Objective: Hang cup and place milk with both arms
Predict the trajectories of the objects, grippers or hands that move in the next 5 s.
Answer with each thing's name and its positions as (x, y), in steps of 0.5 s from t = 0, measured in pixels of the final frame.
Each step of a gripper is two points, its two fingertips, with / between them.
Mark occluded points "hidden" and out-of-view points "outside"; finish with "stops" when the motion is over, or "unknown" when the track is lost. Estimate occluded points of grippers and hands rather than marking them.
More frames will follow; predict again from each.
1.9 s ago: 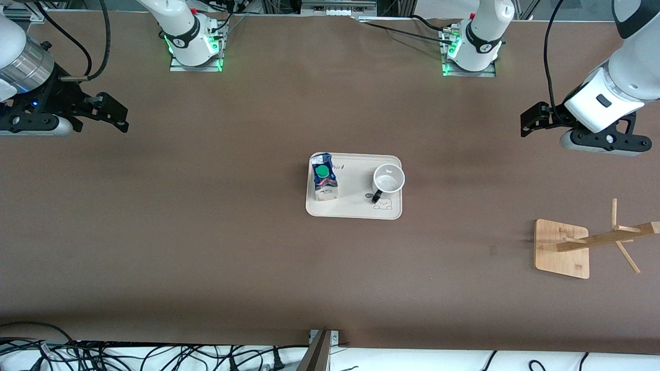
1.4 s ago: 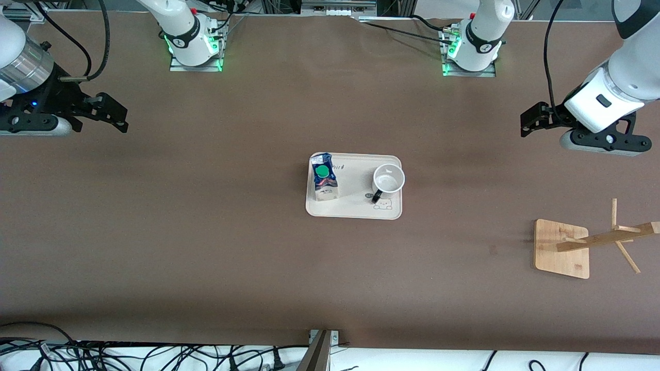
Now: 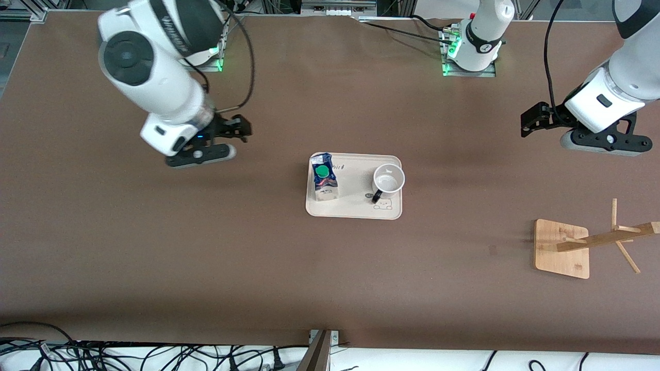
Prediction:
blue and white milk carton: (325, 177) (325, 177) (325, 177) (325, 177) (325, 177) (324, 178) (306, 187) (247, 207) (209, 211) (181, 208) (179, 206)
robot's left gripper: (523, 133)/(564, 138) (524, 133)/(564, 138) (524, 133)/(565, 138) (524, 134)/(565, 138) (525, 133)/(565, 138) (524, 133)/(565, 137) (524, 131)/(564, 136) (523, 131)/(563, 135) (521, 128)/(561, 133) (485, 118)/(526, 127) (450, 140)/(487, 153)
robot's right gripper: (206, 146)/(242, 140) (283, 150)/(316, 143) (305, 160)/(337, 154) (306, 165)/(337, 160) (308, 170)/(338, 164) (318, 170)/(332, 167) (305, 176)/(318, 174) (237, 201)/(251, 197) (167, 207)/(180, 203) (160, 204)/(173, 202) (159, 202)/(177, 199)

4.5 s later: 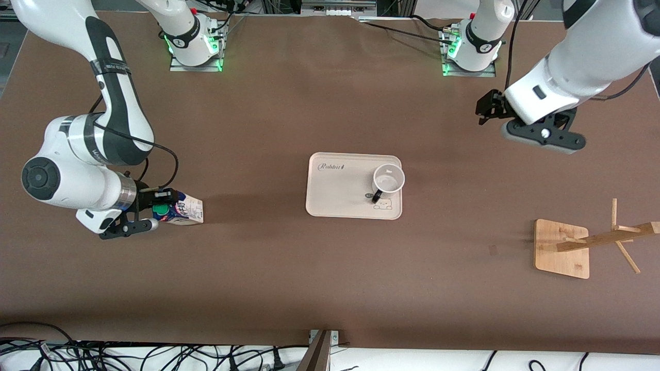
white smiley cup with black handle: (388, 180) (388, 180) (388, 180) (388, 180) (388, 180) (388, 180) (388, 183) (439, 195) (505, 210) (553, 215) (575, 204)
robot's left gripper: (483, 120)/(523, 130) (444, 142)/(480, 155) (389, 152)/(419, 166) (372, 157)/(398, 172) (362, 158)/(385, 173) (372, 171)/(379, 176) (374, 175)/(376, 176) (407, 181)/(409, 182) (490, 203)/(493, 204) (543, 200)/(546, 201) (571, 191)/(574, 191)
robot's right gripper: (161, 204)/(174, 202) (158, 203)/(177, 199) (147, 205)/(176, 199) (129, 213)/(161, 207) (94, 181)/(132, 173) (69, 142)/(110, 135) (72, 133)/(113, 127) (73, 141)/(114, 136) (69, 151)/(110, 145) stops

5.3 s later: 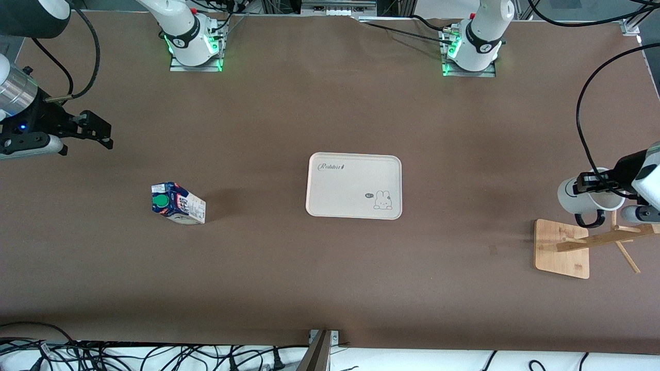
white smiley cup with black handle: (588, 197) (591, 197) (601, 201) (607, 204) (612, 205) (615, 213) (605, 225) (605, 223) (604, 234) stops
robot's left gripper: (574, 190)/(576, 190) (578, 190)/(581, 190) (585, 196)/(588, 196) (594, 197)/(596, 197) (597, 199)/(599, 199) (606, 200)/(608, 200) (602, 200)/(616, 201) (590, 199)/(624, 202) (573, 188)/(611, 194) (559, 178)/(599, 186) (547, 149)/(587, 154)

